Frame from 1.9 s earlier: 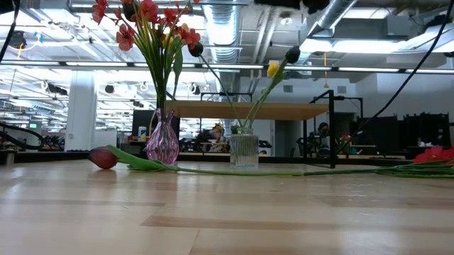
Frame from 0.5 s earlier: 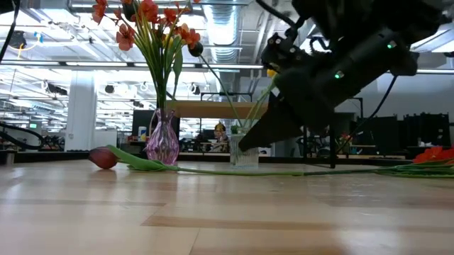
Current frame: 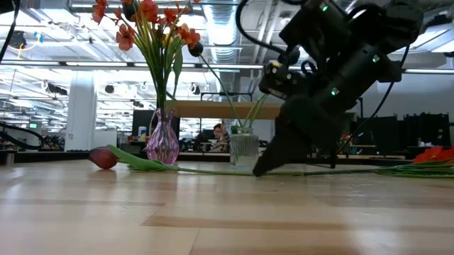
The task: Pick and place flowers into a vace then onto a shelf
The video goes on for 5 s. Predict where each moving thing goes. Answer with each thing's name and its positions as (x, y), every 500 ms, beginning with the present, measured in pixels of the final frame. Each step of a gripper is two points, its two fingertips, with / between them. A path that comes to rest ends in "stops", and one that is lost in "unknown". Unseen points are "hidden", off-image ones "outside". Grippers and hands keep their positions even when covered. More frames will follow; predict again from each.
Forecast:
red tulip with green stem: (186, 165) (186, 165) (184, 165) (188, 161) (188, 128) (333, 8) hidden hidden hidden hidden hidden
robot's right gripper: (254, 170)/(256, 166) (267, 190)/(268, 186) (254, 194)/(254, 194) (275, 161)/(275, 161) (294, 127)/(294, 127) (324, 16)/(324, 16) outside outside outside outside outside

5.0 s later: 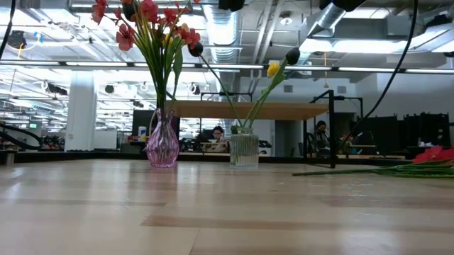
red tulip with green stem: hidden hidden hidden hidden hidden hidden (145, 14) (150, 24) (182, 35) (202, 40) (200, 43)

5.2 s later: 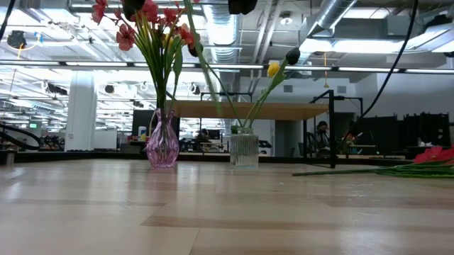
red tulip with green stem: (199, 44) (223, 43) hidden hidden hidden hidden (261, 37) (253, 48) (250, 55) (251, 69) (254, 76)
robot's right gripper: outside outside outside outside (261, 0)/(261, 0) (258, 34)/(258, 34) (258, 45)/(258, 45) (248, 50)/(248, 50) (246, 56)/(246, 56) (241, 63)/(246, 66) (237, 71)/(247, 76)

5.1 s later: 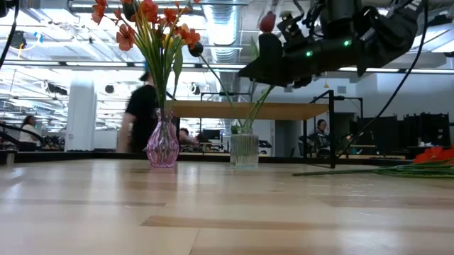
red tulip with green stem: (255, 76) (261, 76) (266, 85) (269, 91) stops
red blossom bunch with green stem: (404, 166) (404, 166) (404, 166) (405, 167) (405, 167) (403, 168) (392, 166) (401, 169) (397, 173) stops
robot's right gripper: (240, 73)/(250, 78) (253, 78)/(261, 80) (274, 78)/(278, 79) (344, 120)/(339, 119) (427, 165)/(410, 159) (435, 187)/(417, 176) (408, 181)/(407, 180) (417, 177)/(416, 177) (427, 163)/(422, 163) (438, 157)/(424, 160) (438, 173)/(409, 171)

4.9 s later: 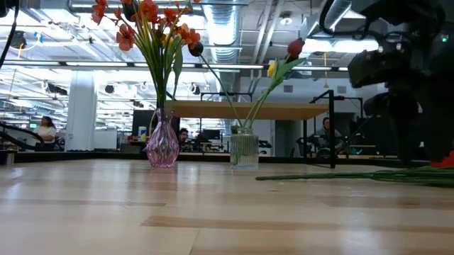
red blossom bunch with green stem: (397, 173) (396, 172) (396, 161) (397, 128) (368, 86) (296, 51) (224, 17) (189, 7) (184, 8) stops
robot's right gripper: (433, 162)/(405, 163) (439, 204)/(415, 195) (416, 185)/(416, 185) (380, 126)/(380, 126) (363, 118)/(362, 118) (302, 78)/(302, 78) outside outside outside stops

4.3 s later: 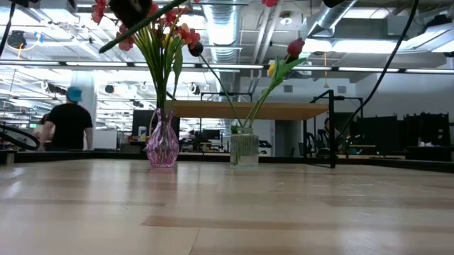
red blossom bunch with green stem: (184, 8) (184, 8) (184, 8) (186, 9) (191, 9) (196, 10) (190, 23) (176, 29) (147, 21) (117, 13) hidden
robot's right gripper: outside outside outside outside outside outside outside outside outside outside (259, 73)/(263, 63)

